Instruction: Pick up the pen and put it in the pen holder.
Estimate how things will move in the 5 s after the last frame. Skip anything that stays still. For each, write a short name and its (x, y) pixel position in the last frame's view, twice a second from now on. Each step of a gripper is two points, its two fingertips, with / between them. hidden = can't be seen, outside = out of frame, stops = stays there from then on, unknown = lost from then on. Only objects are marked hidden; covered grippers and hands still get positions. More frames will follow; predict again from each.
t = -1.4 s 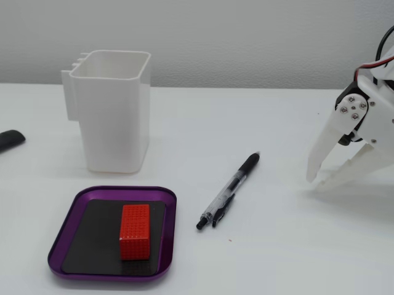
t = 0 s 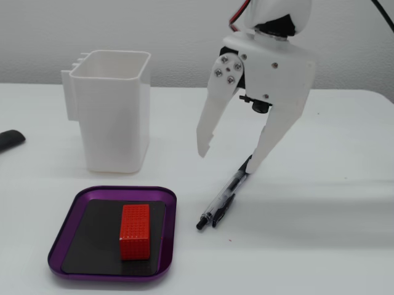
black and clear pen: (229, 190) (229, 190) (229, 190) (232, 191) (235, 191) hidden hidden hidden hidden (87, 52) (112, 92)
white robot gripper: (202, 157)/(249, 173) (204, 169)/(251, 187) (214, 180)/(247, 192) (221, 188)/(244, 193) (216, 190)/(248, 195) outside outside outside outside (75, 30)/(78, 41) (84, 35)/(87, 48)

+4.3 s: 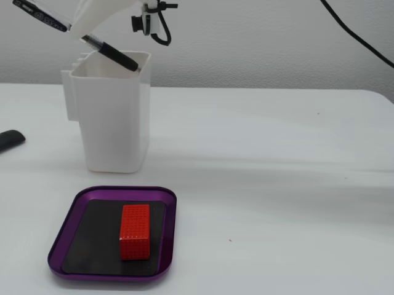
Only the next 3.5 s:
black and clear pen: (77, 36) (102, 76) (120, 101) stops
white robot gripper: (71, 28)/(75, 37) (80, 33)/(84, 45) (86, 24)/(90, 40) outside outside outside (292, 136)/(324, 159) (294, 176)/(324, 197)

